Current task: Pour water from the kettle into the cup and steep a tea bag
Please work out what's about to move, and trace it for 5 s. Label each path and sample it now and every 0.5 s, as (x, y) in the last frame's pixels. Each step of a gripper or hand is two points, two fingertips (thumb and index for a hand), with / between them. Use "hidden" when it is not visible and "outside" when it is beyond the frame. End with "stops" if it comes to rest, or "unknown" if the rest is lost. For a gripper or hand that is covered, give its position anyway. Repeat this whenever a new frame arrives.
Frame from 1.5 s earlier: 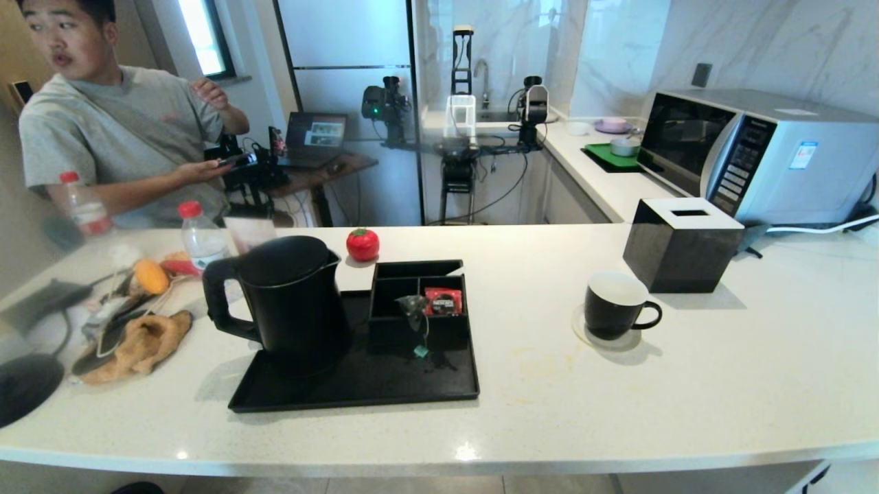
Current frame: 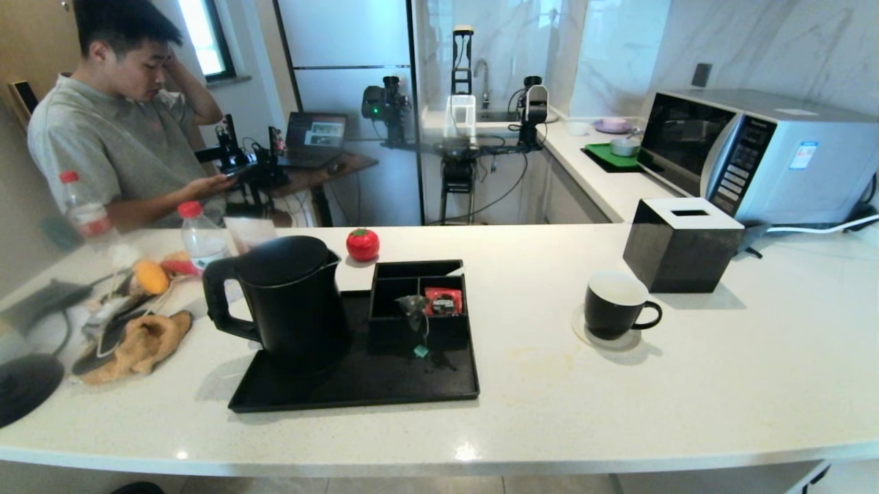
hand on the left: (168, 63)/(168, 52) (184, 83)/(188, 74) (200, 102)/(209, 96) (213, 121)/(226, 117) (214, 137)/(230, 134) (215, 153)/(234, 152) (217, 156)/(235, 156) (217, 155)/(235, 156) (217, 155)/(234, 156) stops
hand on the right: (228, 176)/(236, 181) (223, 174)/(233, 182) (217, 173)/(229, 182) (212, 171)/(226, 182) (209, 168)/(223, 180) (205, 165)/(220, 177) (204, 165)/(220, 177) (203, 166)/(220, 177) (205, 168)/(220, 178) (204, 175)/(216, 185) (194, 192)/(202, 204)
robot's left gripper: outside outside outside (97, 342)/(153, 341) (137, 319)/(204, 319) (145, 323)/(211, 322) (168, 308)/(230, 308) (189, 301)/(248, 303) (192, 298)/(250, 300) (189, 288)/(248, 290) (187, 277)/(246, 280)

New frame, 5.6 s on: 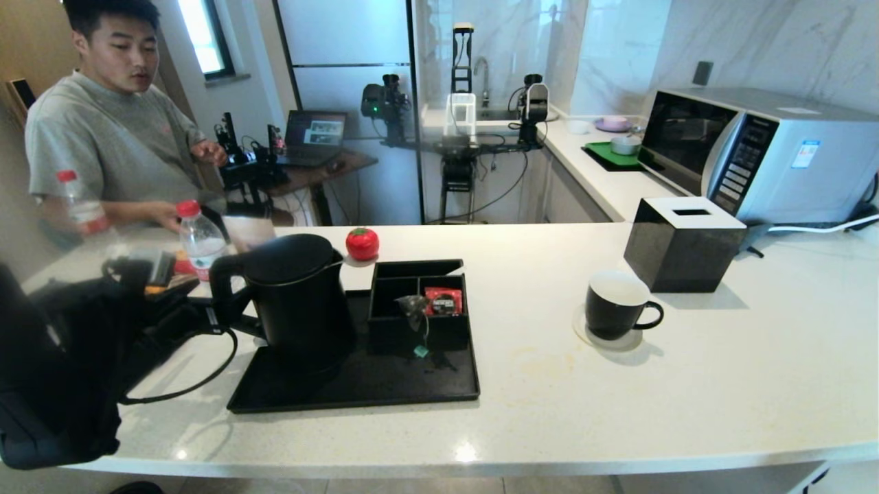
black kettle: (293, 299) (300, 299) (301, 299) (299, 298) (298, 297) (298, 295) (291, 293) (290, 287) (293, 280) (294, 271) (279, 246)
clear water bottle with red cap: (88, 214) (88, 214) (88, 214) (146, 181) (198, 149) (207, 137) (215, 141) (204, 117) (188, 83) (173, 54) (174, 81)
hand on the left: (209, 151)/(222, 158) (205, 155)/(217, 164) (199, 145)/(189, 156) (188, 120)/(177, 133) (182, 100)/(174, 113) (190, 98)/(188, 109) (203, 105)/(211, 113) (203, 103)/(214, 109) (202, 100)/(214, 102) (199, 97)/(213, 96) (179, 91)/(191, 89)
hand on the right: (183, 213)/(184, 226) (167, 208)/(179, 223) (76, 206)/(86, 213) (135, 171)/(147, 179) (200, 139)/(212, 149) (213, 132)/(224, 142) (220, 138)/(231, 146) (206, 113)/(218, 116) (185, 79)/(198, 75) (165, 48)/(180, 38) (169, 74)/(184, 69)
robot's left gripper: (196, 278)/(253, 278) (204, 281)/(260, 282) (202, 273)/(258, 274) (194, 261)/(251, 262) (201, 249)/(256, 250) (211, 243)/(265, 246) (220, 242)/(257, 244) (229, 243)/(249, 244) (237, 233)/(257, 235) (232, 214)/(252, 215) (208, 184)/(230, 184)

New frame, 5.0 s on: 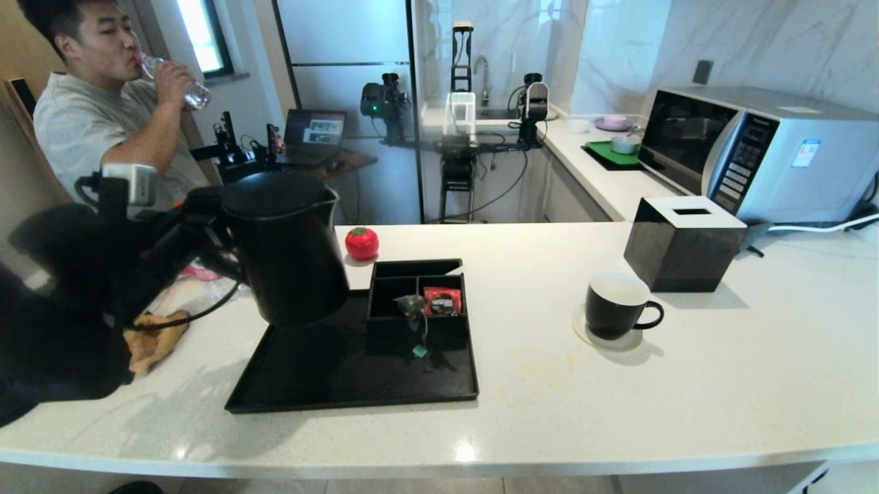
black kettle: (279, 246) (272, 228) (287, 206) (333, 190) (400, 188) (459, 202) (486, 202) (504, 205) (507, 231) (522, 245) (529, 259)
clear water bottle with red cap: (174, 81) (184, 125) (177, 149) (151, 173) (82, 212) hidden hidden (74, 220) stops
hand on the left: (179, 91)/(191, 89) (170, 87)/(168, 82) (165, 101)/(160, 104) (159, 106)/(155, 100) outside (238, 155)/(249, 155) (242, 151)/(253, 150) (209, 128)/(217, 132) (219, 129)/(230, 133) (235, 158)/(246, 158) (235, 166)/(247, 166)
hand on the right: (169, 74)/(184, 69) (184, 115)/(199, 119) (178, 141)/(193, 142) (152, 167)/(166, 170) (93, 209)/(103, 214) (187, 148)/(201, 151) (273, 128)/(285, 131) (280, 131)/(295, 135) (274, 129)/(289, 129) stops
robot's left gripper: (208, 184)/(230, 184) (187, 160)/(210, 160) (206, 134)/(230, 135) (253, 107)/(276, 108) (333, 98)/(356, 102) (403, 109)/(425, 115) (438, 118)/(459, 124) (459, 120)/(479, 128) (470, 152)/(488, 161) (487, 164)/(505, 173) (499, 175)/(517, 186)

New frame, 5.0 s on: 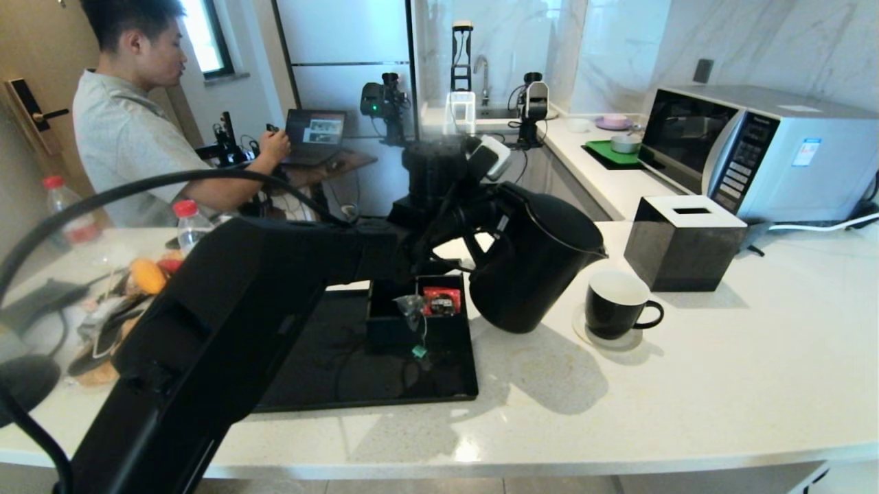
hand on the left: (235, 166)/(247, 166) (235, 166)/(247, 166) (235, 165)/(247, 165) (235, 164)/(247, 164) (235, 163)/(247, 162) (239, 165)/(252, 165) (243, 166)/(256, 165) (231, 130)/(244, 125) (240, 117)/(257, 110) (252, 120)/(273, 118) (268, 115)/(287, 113)
hand on the right: (272, 132)/(286, 133) (272, 132)/(286, 133) (272, 127)/(286, 128) (272, 119)/(286, 119) (272, 112)/(286, 111) (289, 102)/(303, 102) (297, 103)/(313, 102) (298, 105)/(314, 101) (298, 107)/(312, 100) (304, 105)/(316, 99) (309, 92)/(321, 86)
robot's left gripper: (499, 175)/(517, 186) (506, 183)/(523, 195) (510, 180)/(527, 193) (505, 178)/(523, 191) (505, 181)/(522, 195) (509, 183)/(525, 197) (509, 184)/(525, 199) (512, 187)/(528, 202) (511, 186)/(526, 201) (512, 185)/(528, 201) (520, 186)/(534, 202)

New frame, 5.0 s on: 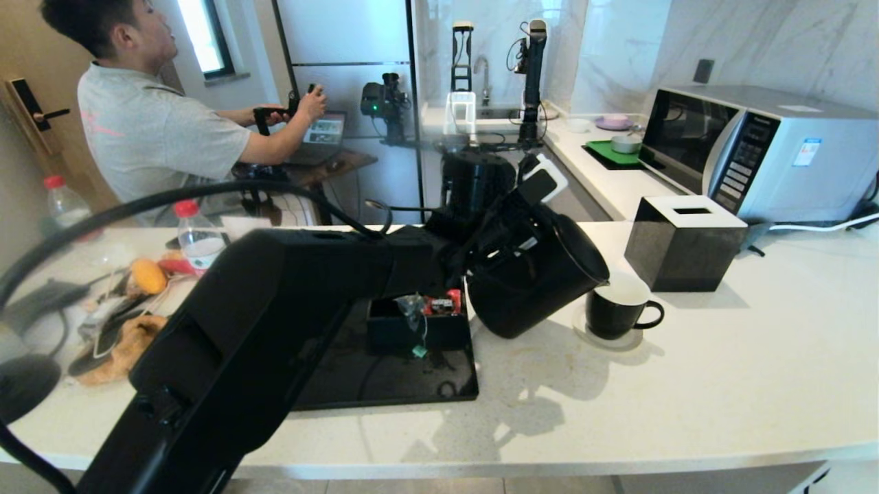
hand on the left: (268, 115)/(287, 113) (276, 115)/(294, 113) (282, 116)/(298, 113) (284, 119)/(301, 116) (286, 122)/(302, 119) (282, 123)/(298, 120) (264, 121)/(280, 116) (246, 118)/(261, 113) (229, 124)/(244, 120) (222, 141)/(239, 141) (224, 149)/(241, 150)
hand on the right: (309, 92)/(321, 86) (313, 90)/(326, 88) (316, 85)/(329, 88) (320, 88)/(334, 92) (320, 91)/(334, 93) (316, 91)/(330, 93) (306, 87)/(320, 89) (295, 84)/(310, 85) (282, 91)/(297, 93) (276, 115)/(290, 118) (274, 122)/(287, 125)

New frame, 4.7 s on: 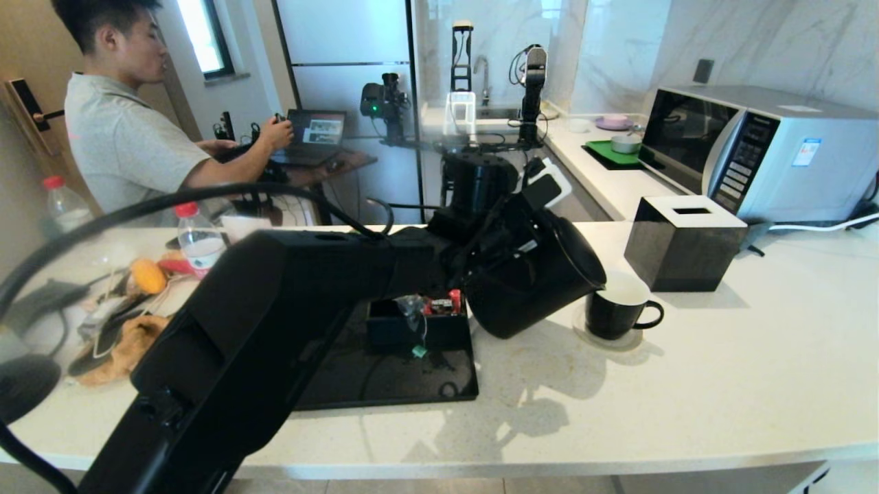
black kettle: (529, 272) (531, 272) (533, 270) (534, 268) (534, 266) (533, 266) (532, 265) (539, 262) (549, 241) (549, 199) (510, 130)
hand on the left: (222, 144)/(239, 144) (225, 152)/(242, 153) (223, 161)/(238, 162) (223, 163)/(238, 165) (224, 165)/(239, 166) (224, 165)/(239, 166) (224, 165)/(239, 166) (224, 165)/(239, 166) (224, 165)/(239, 166) (224, 165)/(239, 166) outside
hand on the right: (276, 119)/(290, 122) (272, 123)/(286, 126) (271, 127)/(286, 130) (270, 131)/(285, 132) (269, 134)/(284, 134) stops
robot's left gripper: (520, 187)/(533, 203) (523, 187)/(536, 203) (524, 185)/(537, 201) (524, 182)/(538, 199) (524, 181)/(537, 197) (525, 183)/(538, 200) (521, 181)/(535, 198) (525, 181)/(539, 198) (531, 154)/(548, 169) (513, 109)/(534, 121) (438, 25)/(465, 33)

